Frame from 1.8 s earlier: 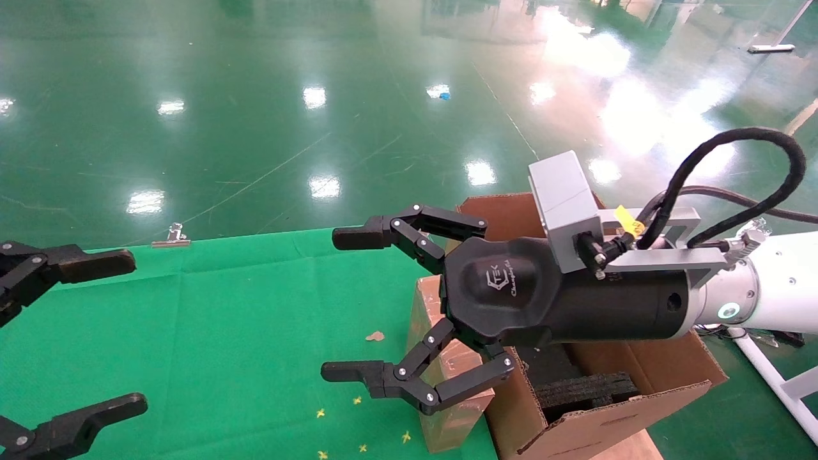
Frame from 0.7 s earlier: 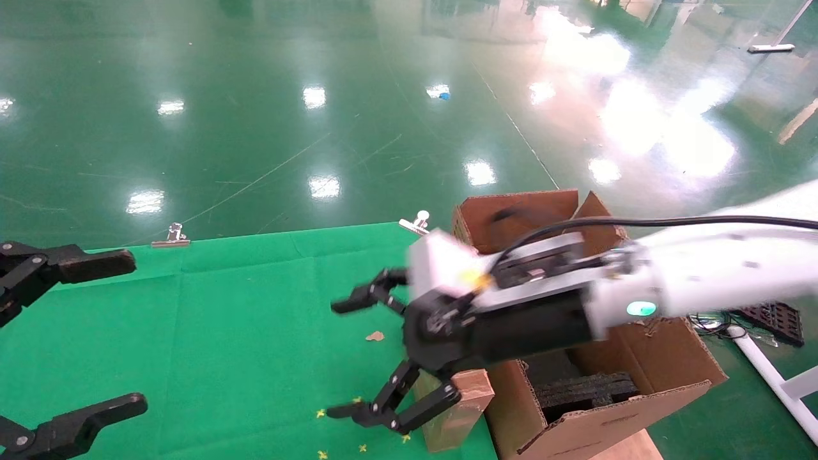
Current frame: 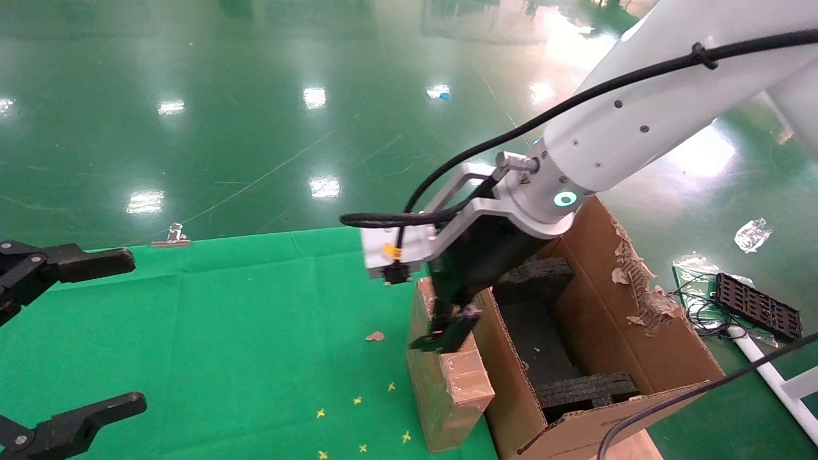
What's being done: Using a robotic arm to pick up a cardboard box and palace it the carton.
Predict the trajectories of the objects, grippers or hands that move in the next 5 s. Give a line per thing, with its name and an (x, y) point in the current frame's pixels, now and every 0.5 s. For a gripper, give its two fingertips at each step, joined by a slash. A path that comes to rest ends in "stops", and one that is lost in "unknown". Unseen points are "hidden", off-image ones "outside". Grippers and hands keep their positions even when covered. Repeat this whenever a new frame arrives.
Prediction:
small brown cardboard box: (447, 364) (447, 364) (447, 364) (447, 364) (449, 363) (453, 361) (459, 358) (519, 285) (583, 208) (614, 263) (621, 296)
robot's left gripper: outside/(29, 323) outside/(29, 323) outside/(29, 323) outside/(29, 323) outside/(29, 323) (41, 459)/(36, 327) (62, 424)/(57, 344) (71, 393)/(69, 366) (71, 383)/(71, 375) (71, 388)/(70, 370) (65, 415)/(61, 350)
robot's right gripper: (404, 365)/(390, 302) (446, 368)/(432, 307) (448, 351)/(458, 296) (434, 370)/(469, 335) (434, 371)/(470, 339) (440, 368)/(472, 340) (443, 351)/(462, 334) (447, 183)/(456, 178) (565, 169)/(575, 167) (605, 250)/(614, 248) (623, 288)/(633, 286)

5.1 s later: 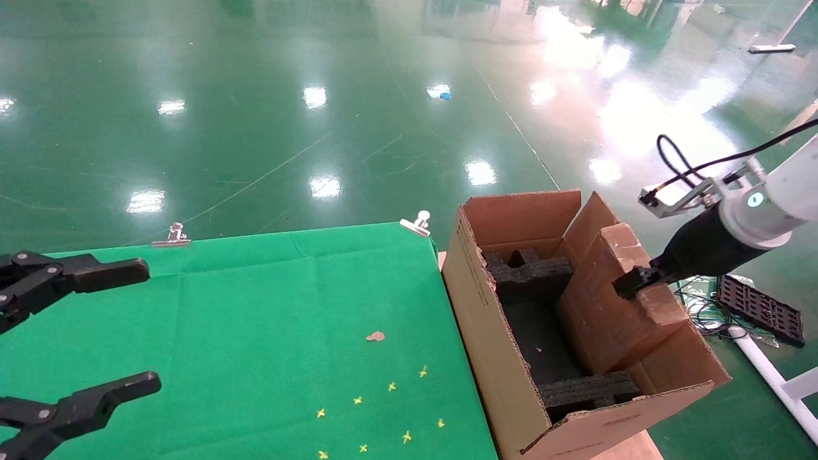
small brown cardboard box: (621, 300) (601, 314) (591, 319) (592, 323) (591, 329) (576, 334) stops
robot's left gripper: (62, 423)/(57, 345) (42, 458)/(37, 328) outside/(29, 323) stops
robot's right gripper: (622, 292)/(631, 290) (597, 313)/(606, 310) (583, 323)/(591, 321) (589, 320)/(599, 316) (576, 294)/(599, 286) (559, 188)/(594, 175) (517, 159)/(552, 143) (428, 205)/(455, 181) (370, 246)/(391, 207) (342, 302)/(355, 234) (341, 382)/(344, 274)

